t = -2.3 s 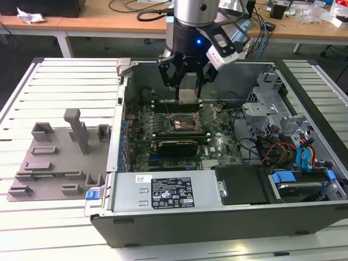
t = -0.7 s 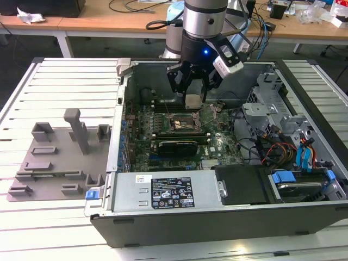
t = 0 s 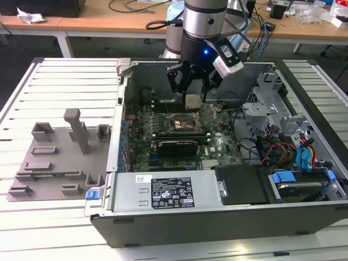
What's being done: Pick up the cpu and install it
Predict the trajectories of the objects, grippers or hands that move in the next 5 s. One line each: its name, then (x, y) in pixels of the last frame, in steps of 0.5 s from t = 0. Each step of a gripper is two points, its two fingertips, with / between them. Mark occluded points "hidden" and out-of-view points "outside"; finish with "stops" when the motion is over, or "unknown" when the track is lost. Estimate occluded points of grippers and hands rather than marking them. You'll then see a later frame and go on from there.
gripper: (201, 104)/(184, 106) (201, 105)/(184, 106) (201, 105)/(183, 106) (201, 107)/(183, 106) (201, 108)/(183, 106) (201, 108)/(183, 106) (200, 109)/(183, 106) (200, 110)/(182, 106) stops

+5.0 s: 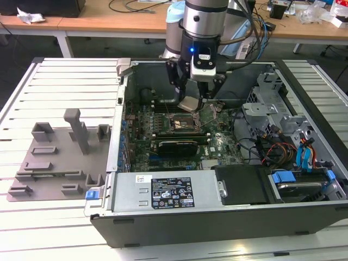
gripper: (198, 111)/(182, 105) (198, 112)/(182, 104) (197, 112)/(182, 104) (197, 112)/(182, 104) (196, 112)/(182, 104) (195, 112)/(182, 103) (195, 113)/(182, 103) (195, 113)/(182, 103) (194, 113)/(183, 103) stops

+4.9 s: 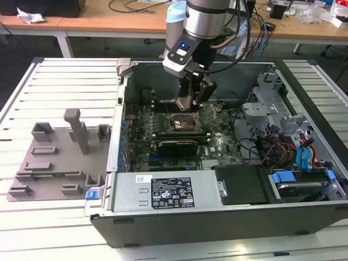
gripper: (191, 113)/(183, 102) (191, 113)/(183, 102) (190, 113)/(184, 101) (190, 113)/(184, 101) (189, 113)/(184, 101) (189, 113)/(184, 101) (188, 113)/(185, 101) (188, 113)/(185, 101) (188, 114)/(185, 102) (187, 117)/(184, 105) (187, 119)/(184, 107)

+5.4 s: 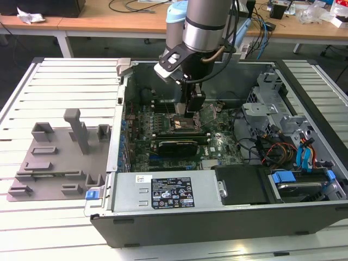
silver square CPU: (183, 109) (183, 111) (183, 113) (183, 114) (183, 116) (183, 117) (183, 119) stops
gripper: (187, 120)/(184, 108) (187, 121)/(184, 109) (187, 123)/(184, 111) (186, 125)/(183, 113) (186, 126)/(183, 115) (186, 128)/(183, 117) stops

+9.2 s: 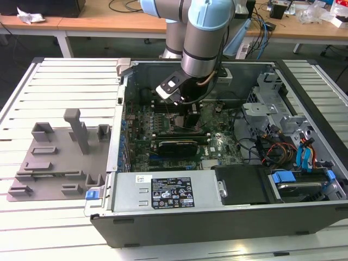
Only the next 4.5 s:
gripper: (185, 132)/(183, 119) (186, 129)/(183, 116) (185, 124)/(184, 117) (185, 119)/(185, 118) (186, 114)/(186, 114) (186, 111)/(186, 111) (187, 108)/(187, 108) (187, 104)/(187, 103) stops

